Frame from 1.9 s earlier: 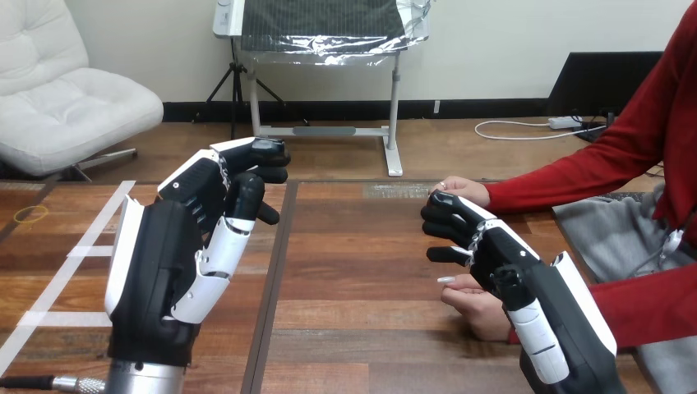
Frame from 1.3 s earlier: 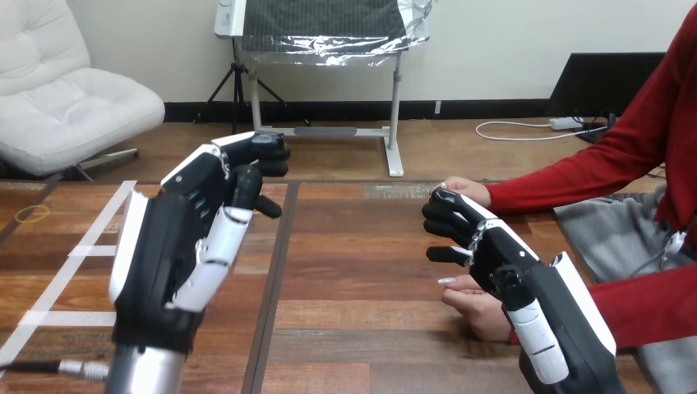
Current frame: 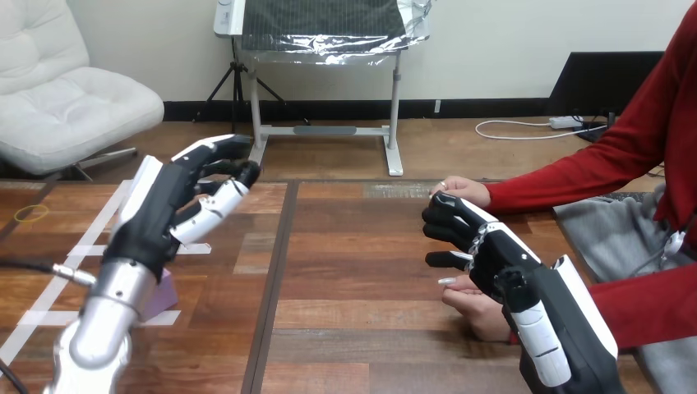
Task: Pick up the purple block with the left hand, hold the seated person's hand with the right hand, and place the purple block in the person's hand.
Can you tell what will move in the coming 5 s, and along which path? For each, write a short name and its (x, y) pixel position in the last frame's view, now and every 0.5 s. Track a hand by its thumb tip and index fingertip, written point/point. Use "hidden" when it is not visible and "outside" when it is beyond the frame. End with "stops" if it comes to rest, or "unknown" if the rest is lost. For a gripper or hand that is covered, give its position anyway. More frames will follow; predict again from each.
left robot hand: (255, 164)/(252, 141) (243, 172)/(236, 150) (246, 189)/(230, 170) (241, 200)/(219, 181) (228, 218)/(202, 191) (215, 234)/(183, 203) (209, 256)/(173, 221) (203, 281)/(165, 239) (192, 290)/(156, 244) (177, 301)/(149, 250) (166, 309)/(144, 254)

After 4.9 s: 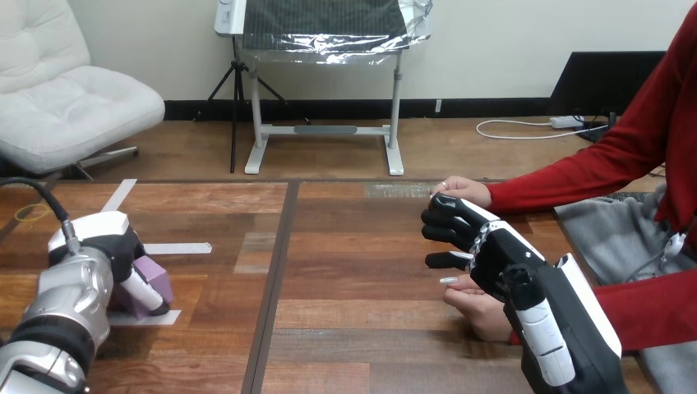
purple block: (145, 286) (144, 283) (144, 280) (147, 276) (155, 272) (181, 267) (208, 261) (224, 262) (241, 262) (252, 245) (253, 231)
left robot hand: (166, 310)/(144, 255) (167, 305)/(144, 250) (169, 300)/(144, 245) (172, 296)/(147, 243) (180, 292)/(155, 241) (207, 287)/(185, 239) (234, 282)/(215, 237) (251, 284)/(232, 237) (269, 286)/(250, 236) (281, 270)/(262, 218) (283, 256)/(264, 204)
right robot hand: (515, 271)/(432, 200) (515, 271)/(432, 200) (515, 271)/(432, 200) (514, 270)/(432, 200) (509, 270)/(432, 203) (496, 272)/(437, 215) (482, 274)/(442, 226) (495, 266)/(466, 222) (507, 258)/(490, 218) (521, 237)/(511, 197) (532, 217)/(527, 172)

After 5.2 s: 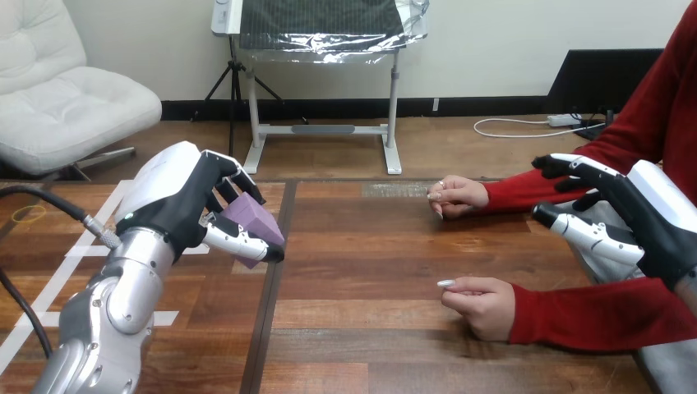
purple block: (252, 230) (255, 225) (264, 210) (266, 208) (268, 206) (268, 206) (268, 207) (266, 205) (261, 202) stops
left robot hand: (282, 255)/(264, 202) (285, 249)/(266, 197) (297, 235)/(276, 181) (300, 233)/(279, 179) (302, 232)/(282, 176) (302, 231)/(282, 176) (303, 232)/(282, 178) (301, 230)/(279, 176) (296, 226)/(274, 172) stops
right robot hand: (536, 211)/(533, 163) (518, 264)/(522, 207) (523, 331)/(513, 245) (525, 339)/(511, 250) (528, 346)/(509, 256) (533, 343)/(515, 254) (537, 336)/(517, 248) (541, 330)/(524, 252) (545, 328)/(533, 261) (548, 328)/(541, 263) (550, 329)/(550, 263)
human hand (nearer) on the right: (438, 284)/(442, 298) (439, 284)/(443, 298) (437, 284)/(441, 297) (437, 284)/(442, 298) (438, 284)/(442, 298) (437, 284)/(441, 298) (437, 284)/(442, 297) (435, 291)/(441, 303) (431, 296)/(438, 308) stops

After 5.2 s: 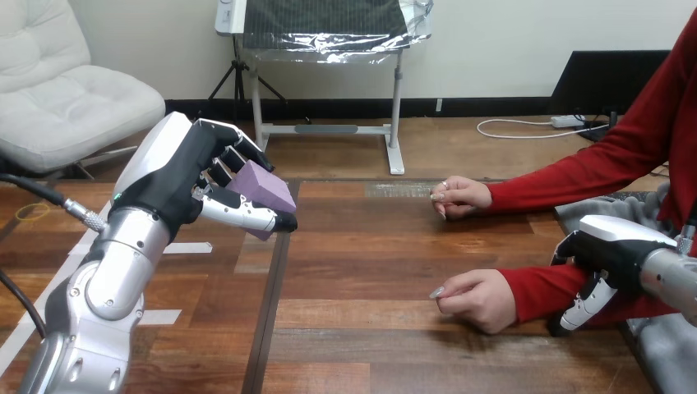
purple block: (260, 200) (258, 198) (256, 196) (259, 194) (264, 193) (275, 191) (286, 203) (293, 219) (313, 218) (333, 218) (352, 216)
left robot hand: (295, 223)/(272, 169) (293, 221)/(270, 167) (291, 219)/(267, 164) (294, 218)/(270, 162) (299, 216)/(275, 161) (311, 212)/(286, 158) (319, 222)/(294, 173) (326, 234)/(300, 190) (345, 232)/(319, 191) (365, 230)/(338, 192) (383, 227)/(357, 191)
right robot hand: (551, 329)/(553, 263) (551, 329)/(555, 263) (550, 328)/(555, 261) (543, 329)/(547, 259) (535, 318)/(540, 250) (525, 305)/(533, 234) (514, 291)/(521, 219) (505, 286)/(514, 213) (503, 290)/(511, 216) (501, 293)/(508, 219) (500, 296)/(505, 220)
human hand (nearer) on the right: (431, 296)/(439, 307) (430, 293)/(438, 304) (428, 282)/(436, 296) (420, 276)/(426, 297) (416, 261)/(414, 282) (408, 226)/(390, 258) (401, 190)/(365, 241) (387, 178)/(352, 247) (385, 182)/(351, 255) (383, 185)/(349, 263) (383, 187)/(351, 266)

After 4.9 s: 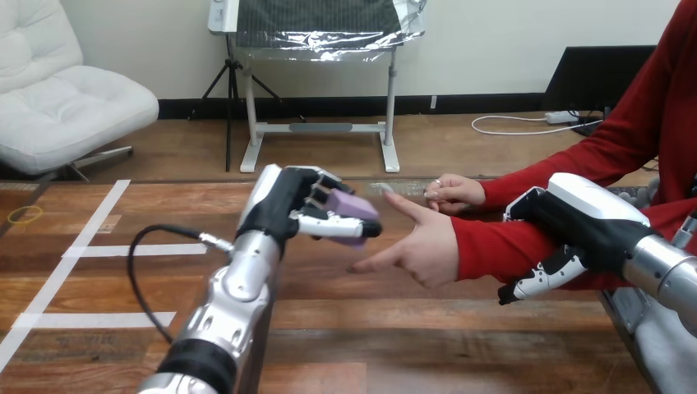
purple block: (348, 218) (364, 208) (380, 199) (396, 189) (404, 194) (411, 198) (413, 205) (405, 205) (404, 209) (415, 233) (426, 256)
left robot hand: (380, 229)/(354, 193) (396, 219)/(371, 184) (412, 210)/(387, 175) (428, 200)/(404, 165) (435, 205)/(412, 170) (440, 209)/(417, 173) (449, 216)/(427, 177) (467, 195)/(444, 163) (459, 165)/(438, 140) (427, 158)/(414, 141) (395, 150)/(391, 141)
right robot hand: (500, 296)/(505, 221) (499, 294)/(505, 218) (498, 292)/(505, 215) (498, 291)/(505, 212) (497, 292)/(504, 213) (497, 291)/(503, 213) (485, 288)/(494, 216) (471, 277)/(480, 210) (470, 260)/(476, 204) (480, 249)/(483, 193) (490, 238)/(489, 181)
human hand (nearer) on the right: (382, 188)/(348, 269) (387, 182)/(359, 254) (392, 175)/(370, 240) (397, 169)/(380, 225) (405, 173)/(388, 230) (407, 176)/(393, 234) (411, 186)/(398, 244) (404, 185)/(393, 242) (416, 195)/(393, 246) (424, 215)/(405, 267) (433, 236)/(417, 289)

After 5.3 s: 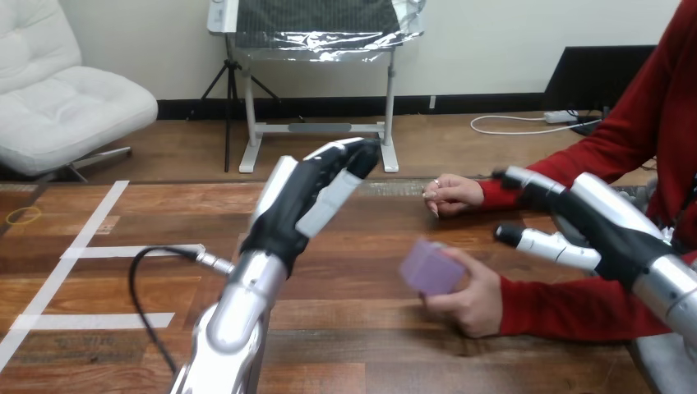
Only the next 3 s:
left robot hand: (376, 146)/(377, 141) (349, 168)/(356, 147) (322, 190)/(336, 152) (291, 205)/(312, 153) (253, 207)/(284, 148) (233, 214)/(269, 153) (236, 225)/(274, 170)
right robot hand: (495, 232)/(493, 174) (502, 236)/(490, 165) (508, 240)/(486, 157) (511, 250)/(477, 152) (509, 269)/(460, 154) (502, 285)/(444, 159) (490, 293)/(432, 167)

